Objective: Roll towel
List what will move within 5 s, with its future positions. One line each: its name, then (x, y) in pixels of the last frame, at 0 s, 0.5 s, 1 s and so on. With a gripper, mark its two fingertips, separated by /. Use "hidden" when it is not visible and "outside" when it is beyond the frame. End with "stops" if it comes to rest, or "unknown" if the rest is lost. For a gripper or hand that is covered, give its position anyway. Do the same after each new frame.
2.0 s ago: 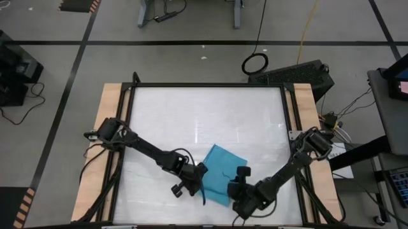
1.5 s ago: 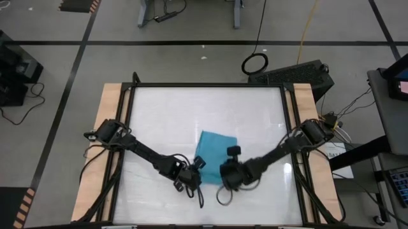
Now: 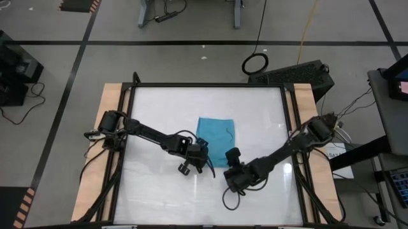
blue towel: (215, 143) (216, 142) (216, 142) (216, 143) (216, 143) (216, 145) (216, 153) (216, 159) stops
robot's left gripper: (200, 162)/(200, 163) (198, 157)/(194, 163) (199, 163)/(193, 171) (201, 159)/(196, 166) (199, 160)/(194, 165) (196, 164)/(196, 165) (193, 173)/(193, 173) (194, 174)/(194, 174) (196, 174)/(196, 174) (198, 171)/(197, 171) (197, 170)/(197, 171)
robot's right gripper: (229, 168)/(227, 163) (230, 166)/(230, 166) (230, 168)/(230, 167) (229, 168)/(229, 168) (228, 169)/(228, 169) (227, 170)/(227, 170) (226, 177)/(226, 177) (227, 185)/(227, 185) (231, 186)/(231, 186) (231, 186)/(232, 183) (238, 183)/(239, 176)

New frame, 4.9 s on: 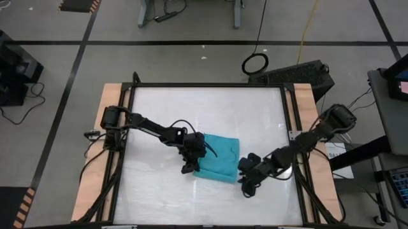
robot's right gripper: (237, 182)/(239, 176) (232, 189)/(230, 181) (229, 183)/(228, 175) (229, 179)/(229, 178) (229, 179)/(229, 179) (228, 180)/(228, 179) (227, 181)/(227, 181) (228, 184)/(228, 184) (232, 179)/(232, 179) (232, 178)/(235, 175) (235, 180)/(237, 172)

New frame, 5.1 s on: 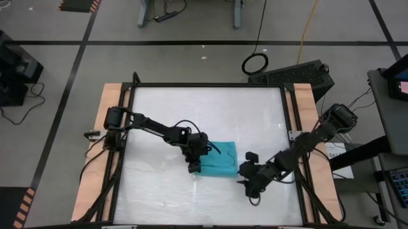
blue towel: (217, 160) (217, 160) (217, 160) (216, 159) (216, 158) (216, 157) (216, 156) (218, 156) (216, 162) (213, 167) (211, 165)
robot's left gripper: (198, 170)/(198, 171) (198, 170)/(198, 171) (198, 170)/(198, 171) (198, 169)/(198, 170) (194, 163)/(194, 167) (198, 164)/(193, 172) (202, 164)/(196, 173) (202, 158)/(196, 167) (198, 164)/(198, 164) (195, 171)/(195, 171) (194, 173)/(194, 173)
robot's right gripper: (237, 182)/(237, 173) (237, 182)/(236, 175) (234, 177)/(233, 170) (234, 176)/(233, 169) (234, 175)/(233, 170) (232, 172)/(232, 171) (231, 173)/(231, 172) (230, 175)/(230, 175) (229, 180)/(229, 179) (229, 185)/(229, 184) (227, 179)/(227, 178)

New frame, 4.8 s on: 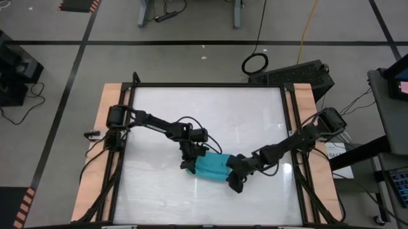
blue towel: (210, 166) (211, 163) (212, 161) (211, 160) stops
robot's left gripper: (194, 173)/(194, 173) (195, 172)/(195, 172) (197, 169)/(196, 170) (197, 164)/(196, 169) (194, 160)/(190, 167) (197, 166)/(192, 172) (197, 163)/(192, 169) (196, 163)/(195, 163) stops
robot's right gripper: (227, 181)/(227, 180) (229, 175)/(229, 175) (231, 171)/(231, 171) (230, 168)/(230, 167) (229, 166)/(229, 166) (229, 166)/(229, 166) (229, 166)/(229, 166) (229, 168)/(230, 167) (234, 175)/(234, 166) (230, 178)/(228, 169) (227, 171)/(225, 163)

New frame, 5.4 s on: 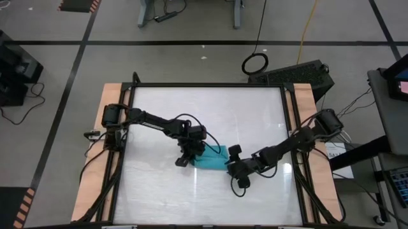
blue towel: (211, 158) (209, 160) (207, 163) (204, 165) (204, 162) (204, 161) (204, 160) (204, 160) (203, 159) (201, 157) (199, 155)
robot's left gripper: (194, 164)/(194, 165) (193, 168)/(193, 169) (190, 165)/(189, 166) (184, 167)/(184, 168) (185, 163)/(185, 164) (186, 160)/(185, 163) (185, 161)/(184, 163) (185, 162)/(185, 163) (185, 162)/(185, 163) (185, 162)/(184, 163) (186, 158)/(183, 165)
robot's right gripper: (227, 172)/(225, 164) (224, 167)/(223, 164) (224, 179)/(224, 178) (220, 174)/(220, 174) (220, 172)/(220, 172) (219, 171)/(220, 171) (222, 168)/(223, 164) (223, 179)/(220, 172) (216, 178)/(214, 171) (215, 170)/(213, 163) (214, 164)/(214, 157)

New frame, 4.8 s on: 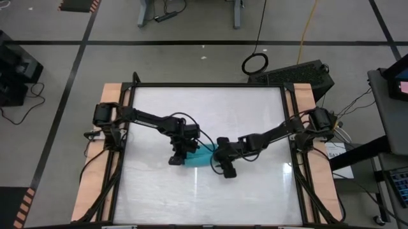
robot's left gripper: (185, 161)/(183, 164) (187, 157)/(181, 166) (187, 156)/(181, 165) (184, 153)/(180, 160) (183, 154)/(183, 155) (183, 157)/(183, 158) (184, 156)/(183, 157) (182, 158)/(182, 158) (182, 157)/(182, 158) (180, 160)/(180, 161) (179, 162)/(179, 163)
robot's right gripper: (215, 166)/(214, 159) (212, 164)/(212, 157) (211, 161)/(211, 155) (210, 160)/(211, 155) (210, 159)/(211, 154) (217, 160)/(214, 150) (216, 159)/(215, 153) (216, 159)/(216, 158) (217, 157)/(217, 157) (217, 160)/(218, 159) (218, 159)/(217, 152)

